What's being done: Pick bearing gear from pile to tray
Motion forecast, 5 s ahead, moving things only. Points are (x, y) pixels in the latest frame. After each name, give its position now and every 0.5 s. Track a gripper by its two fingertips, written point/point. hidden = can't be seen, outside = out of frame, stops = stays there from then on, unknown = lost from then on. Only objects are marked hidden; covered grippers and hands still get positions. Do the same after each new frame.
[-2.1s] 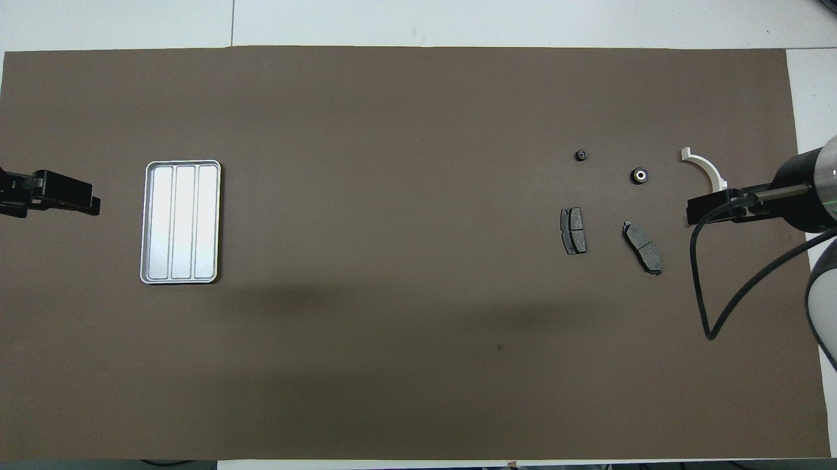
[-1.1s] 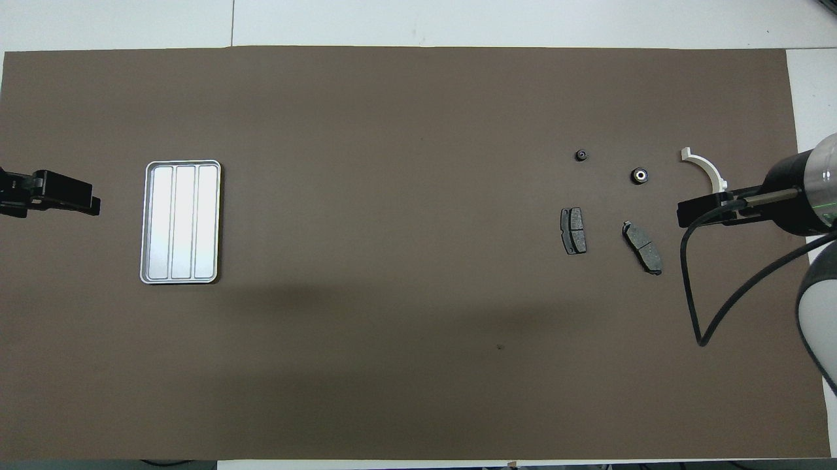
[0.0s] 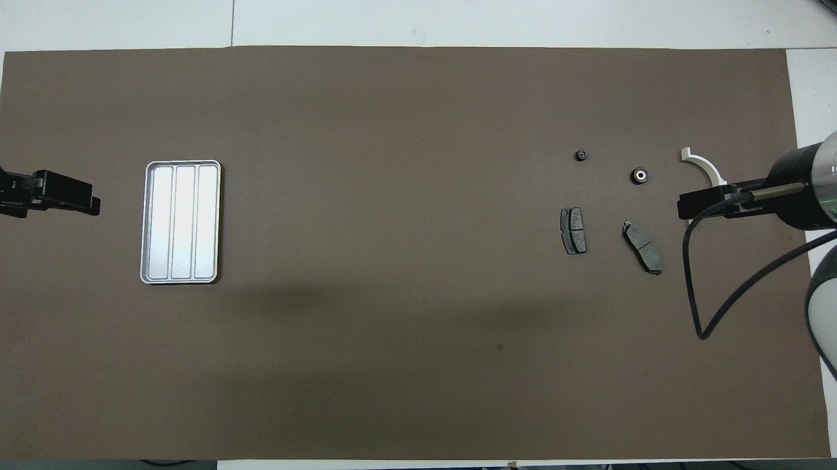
robot's right gripper: (756, 202)/(684, 209) (758, 192)/(686, 199) (756, 192)/(684, 199) (756, 196)/(684, 203) (756, 196)/(685, 203) (757, 198)/(685, 205) (757, 199)/(686, 206) (745, 208)/(675, 203) (706, 202)/(646, 187) (647, 194)/(599, 175) (616, 187)/(573, 168)

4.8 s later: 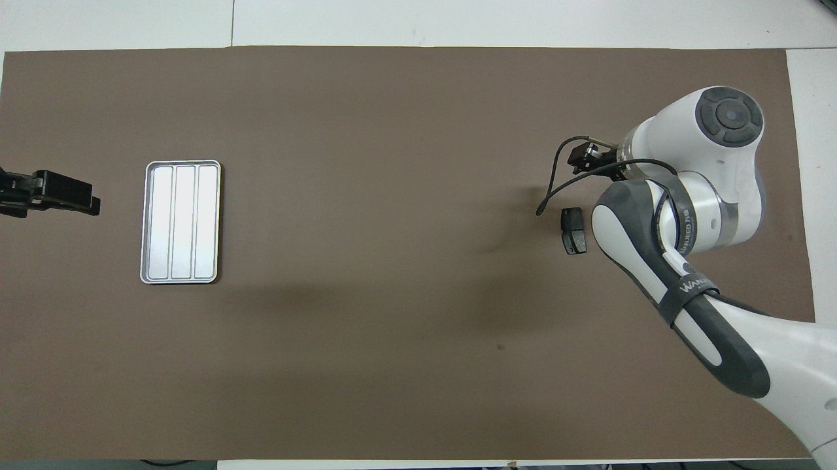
robot's right gripper: (622, 190)/(578, 170) (609, 180)/(568, 161) (603, 176)/(564, 158) (603, 168)/(567, 150) (597, 165)/(571, 152) (591, 159)/(581, 154) (591, 159)/(581, 154) (595, 160)/(584, 155) (604, 159)/(592, 154) (587, 178)/(572, 173) (489, 223)/(474, 218)

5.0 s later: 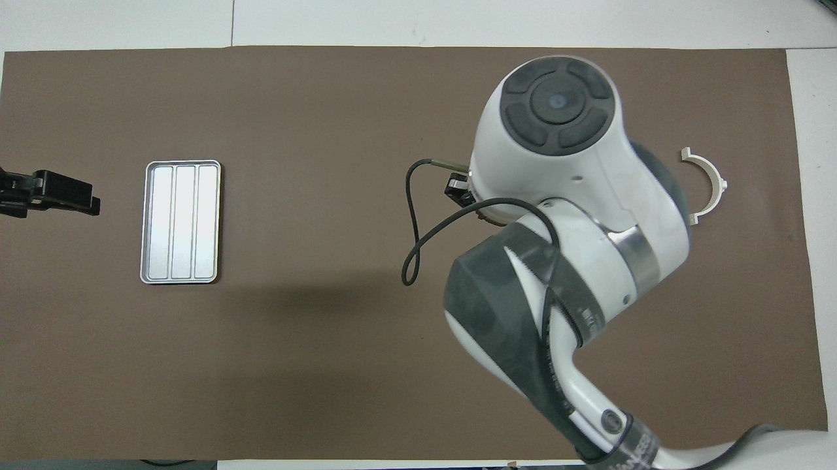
robot's right gripper: (498, 219)/(484, 213) (432, 241)/(418, 237) (419, 236)/(407, 232) (413, 240)/(401, 237) (417, 241)/(406, 238) (415, 240)/(404, 238) (413, 243)/(402, 240) (414, 243)/(401, 240) (428, 240)/(388, 226) (457, 219)/(409, 201) (529, 194)/(473, 180)

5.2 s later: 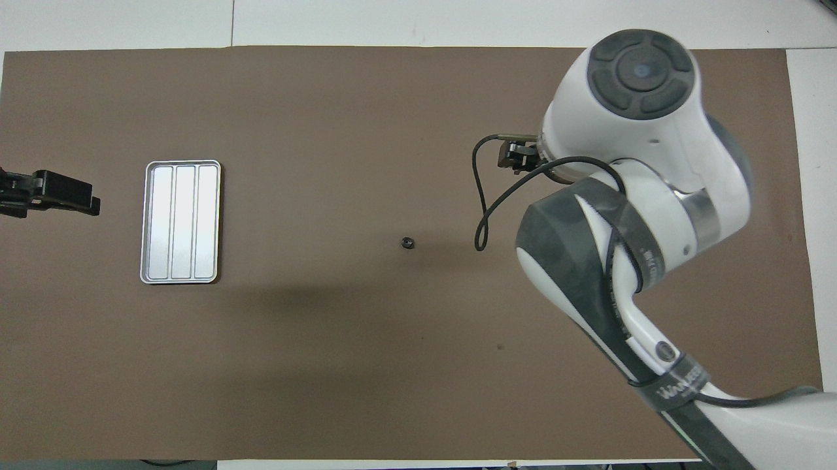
robot's left gripper: (90, 206)/(22, 209) (91, 206)/(22, 209) (93, 204)/(24, 207) (185, 188)/(118, 193) (347, 208)/(290, 215) (387, 194)/(339, 201) (420, 212)/(374, 218) (429, 234)/(385, 241) (423, 236)/(383, 243) (410, 241)/(399, 243) (370, 190)/(358, 193)
robot's right gripper: (577, 179)/(516, 169) (688, 150)/(623, 153) (739, 144)/(675, 151) (703, 152)/(650, 158) (686, 162)/(637, 160) (676, 172)/(630, 164) (666, 180)/(622, 168) (661, 183)/(621, 171) (651, 181)/(627, 174) (646, 180)/(630, 175) (651, 182)/(634, 177)

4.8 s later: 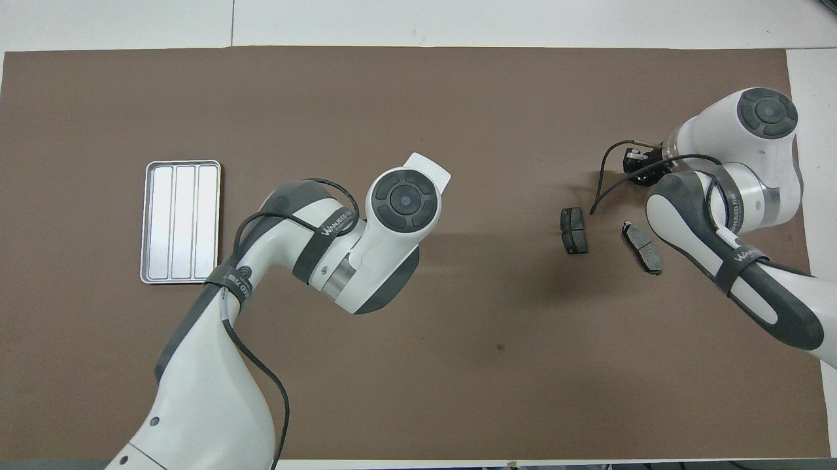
small black bearing gear: hidden (222, 161) (132, 195) (139, 222) (161, 238) (174, 245) (179, 248) stops
robot's left gripper: (401, 222)/(389, 224) (236, 158)/(221, 161) (121, 190)/(106, 191) (140, 223)/(127, 224) (159, 233)/(147, 233) (173, 240)/(161, 241) (178, 246)/(166, 246) (183, 247)/(172, 248) (186, 248)/(175, 249) (186, 248)/(174, 249) (183, 230)/(139, 231)
robot's right gripper: (647, 181)/(631, 176) (662, 175)/(644, 171) (669, 169)/(647, 167) (629, 180)/(606, 177) (532, 219)/(510, 212) (443, 250)/(423, 240) (419, 255)/(401, 245) (429, 257)/(413, 249) (431, 258)/(415, 251) (417, 263)/(402, 257) (419, 260)/(404, 253)

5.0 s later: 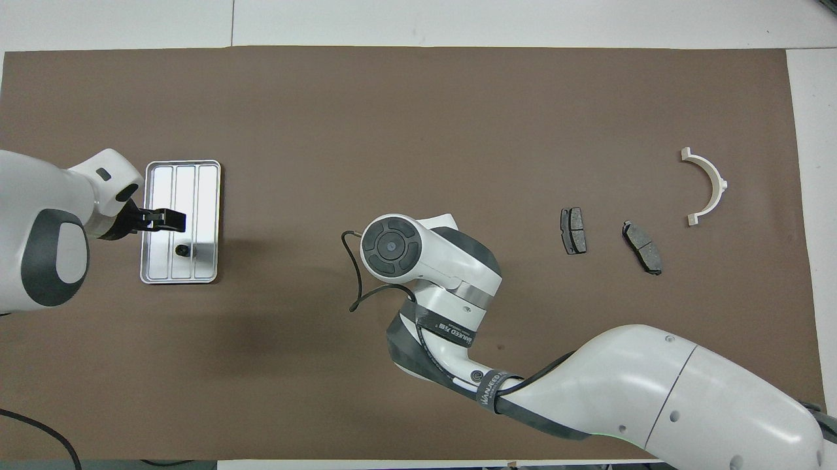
robot's left gripper: (181, 227)/(137, 229) (180, 199)/(129, 202) (188, 194)/(137, 198) (194, 189)/(143, 194) (206, 188)/(156, 195) (325, 201)/(274, 211) (398, 211)/(351, 223) (417, 224)/(373, 237) (428, 233)/(384, 246) (422, 239)/(378, 253) (421, 241)/(377, 254)
robot's right gripper: (419, 260)/(404, 253) (419, 260)/(404, 253) (420, 260)/(404, 252) (433, 256)/(393, 234) (460, 221)/(416, 197) (546, 181)/(491, 169) (643, 161)/(582, 160) (689, 153)/(627, 157) stops

